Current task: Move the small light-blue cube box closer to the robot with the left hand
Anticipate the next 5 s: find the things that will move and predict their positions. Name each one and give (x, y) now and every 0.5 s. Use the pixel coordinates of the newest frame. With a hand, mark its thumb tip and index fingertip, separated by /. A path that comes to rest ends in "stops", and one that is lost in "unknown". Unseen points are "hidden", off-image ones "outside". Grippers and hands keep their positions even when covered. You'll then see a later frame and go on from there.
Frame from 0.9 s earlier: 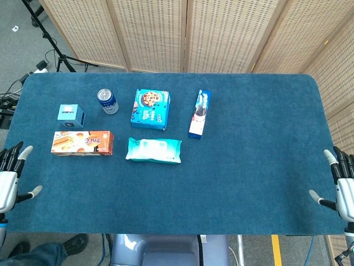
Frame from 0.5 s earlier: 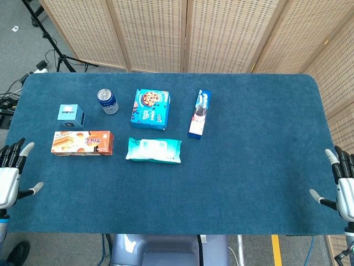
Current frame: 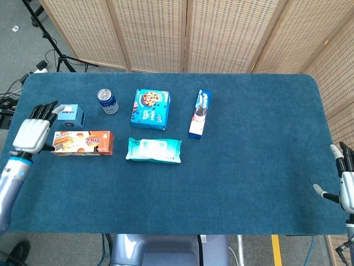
small light-blue cube box: (71, 116) (71, 116) (71, 116) (71, 115) (67, 113) (62, 141) (66, 166) (83, 176) (87, 177) stops
left robot hand: (62, 145)/(64, 106) (66, 131)/(69, 95) (67, 127)/(68, 93) (72, 125)/(72, 97) (67, 123)/(66, 96) (62, 152)/(62, 123) (64, 178)/(72, 149) (81, 187)/(90, 158) (86, 191)/(100, 156) (87, 192)/(103, 162) (90, 188)/(99, 165)
right robot hand: (314, 185)/(331, 145) (316, 182)/(334, 144) (317, 181)/(334, 143) (317, 181)/(333, 143) (315, 181)/(332, 143) (314, 183)/(331, 144) (313, 183)/(331, 145) (315, 183)/(334, 144) (318, 183)/(338, 144) stops

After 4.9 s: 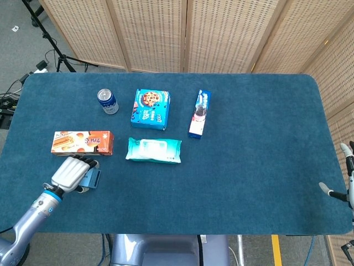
small light-blue cube box: (86, 177) (97, 176) (104, 178) (106, 185) (107, 187) (107, 187) (107, 187) (107, 185) (112, 179) (109, 176) (116, 185)
left robot hand: (88, 188)/(98, 166) (96, 187)/(100, 164) (100, 187)/(101, 165) (100, 192)/(100, 159) (98, 199)/(101, 162) (109, 203)/(122, 169) (110, 200)/(123, 167) (110, 197)/(120, 167) (113, 191)/(117, 161) (106, 185)/(106, 157) (113, 195)/(115, 165)

